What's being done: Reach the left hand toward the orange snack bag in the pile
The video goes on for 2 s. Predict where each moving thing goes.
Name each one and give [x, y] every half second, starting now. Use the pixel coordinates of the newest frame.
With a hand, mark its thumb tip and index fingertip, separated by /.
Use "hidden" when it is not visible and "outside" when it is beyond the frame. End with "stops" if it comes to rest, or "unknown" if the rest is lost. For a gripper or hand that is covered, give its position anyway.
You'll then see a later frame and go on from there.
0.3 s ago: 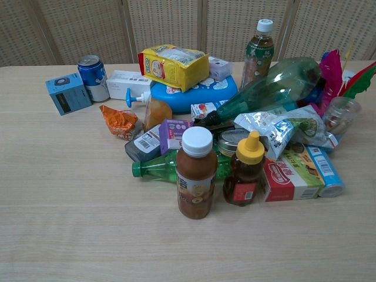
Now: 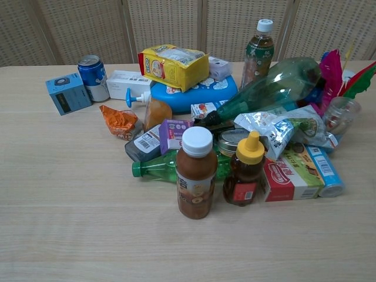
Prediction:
five-fingered robot hand: outside outside [48, 142]/[78, 92] [87, 144]/[112, 104] [106, 142]/[127, 116]

